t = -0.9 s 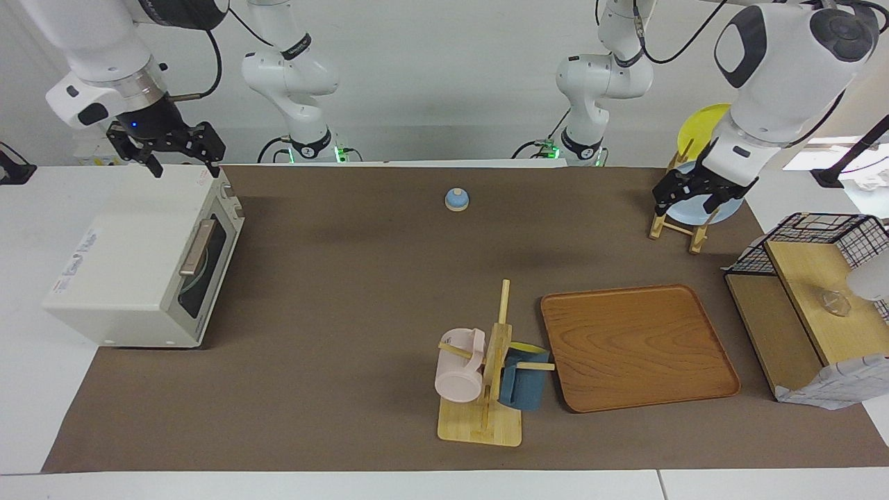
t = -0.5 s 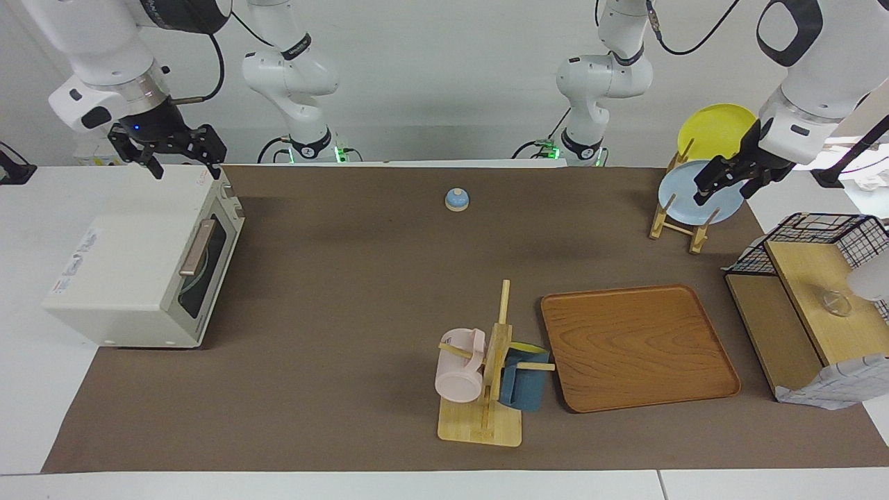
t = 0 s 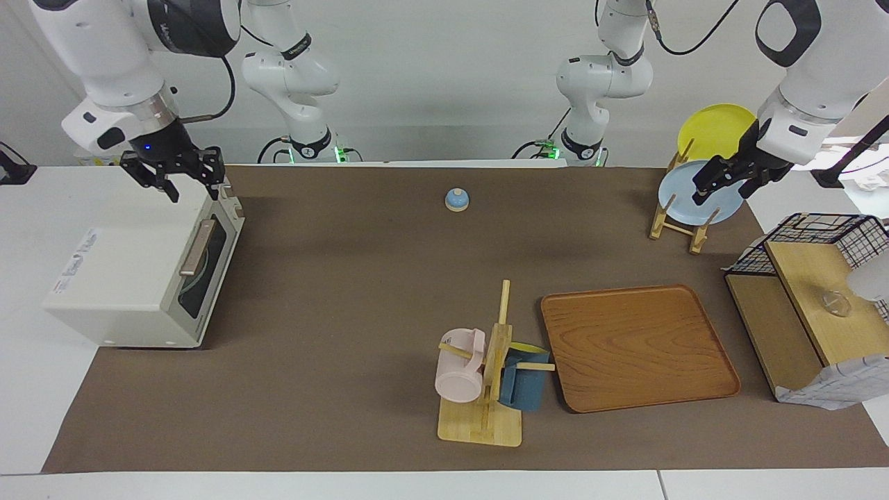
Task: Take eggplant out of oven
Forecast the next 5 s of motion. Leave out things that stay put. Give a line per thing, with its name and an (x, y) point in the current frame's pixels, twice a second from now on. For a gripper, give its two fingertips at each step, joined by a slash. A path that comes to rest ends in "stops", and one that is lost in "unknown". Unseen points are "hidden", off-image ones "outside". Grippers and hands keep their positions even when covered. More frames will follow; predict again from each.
oven door with glass window: (204, 268) (204, 268) (212, 271) (251, 283) stops
pale green plate: hidden hidden hidden (202, 268) (206, 269) (207, 269) (207, 269) (239, 267) (379, 257) (458, 271) (463, 272)
dark purple eggplant: hidden hidden hidden (210, 264) (215, 267) (217, 268) (217, 268) (233, 269) (363, 259) (447, 270) (451, 271)
robot's left gripper: (700, 201)/(743, 194) (699, 201)/(743, 194) (699, 201)/(742, 194) (699, 201)/(742, 194) (699, 201)/(742, 194) (699, 201)/(742, 194) (699, 201)/(742, 194) (699, 201)/(742, 194) (706, 203)/(747, 194) (708, 223)/(744, 212) (606, 258)/(641, 250)
robot's right gripper: (176, 198)/(214, 196) (195, 243)/(195, 243) (229, 261)/(229, 261) (291, 310)/(293, 310) (285, 279)/(310, 280) (245, 269)/(270, 273) (241, 269)/(263, 270) (268, 266)/(269, 266) (417, 251)/(418, 251) (496, 271)/(499, 271) (403, 267)/(419, 269)

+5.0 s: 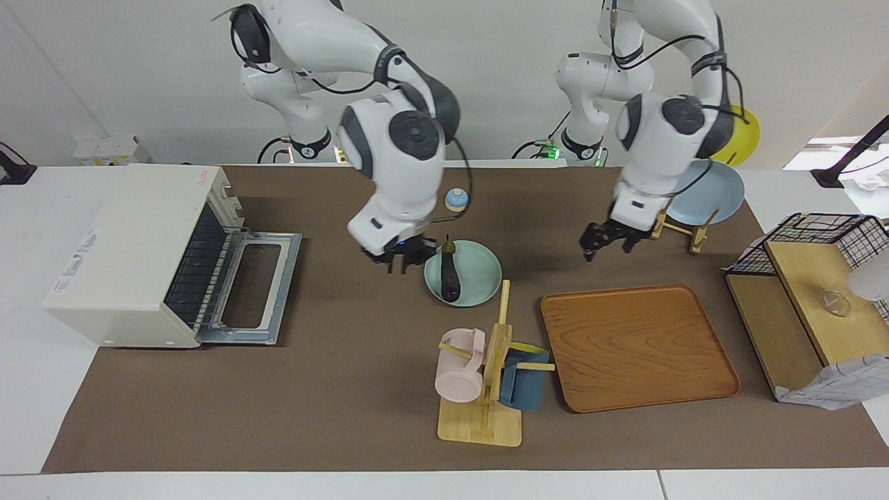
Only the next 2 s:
oven door with glass window: (251, 287) (251, 287) (239, 281) (211, 272) (204, 268)
dark purple eggplant: (451, 271) (451, 271) (460, 275) (529, 295) (640, 329)
robot's left gripper: (594, 260)/(629, 252) (442, 255)/(476, 252) (443, 279)/(458, 278) (526, 297)/(541, 294) (626, 340)/(649, 335)
robot's right gripper: (392, 269)/(405, 270) (296, 286)/(297, 286) (286, 277)/(287, 277) (194, 224)/(214, 222) (150, 156)/(206, 153)

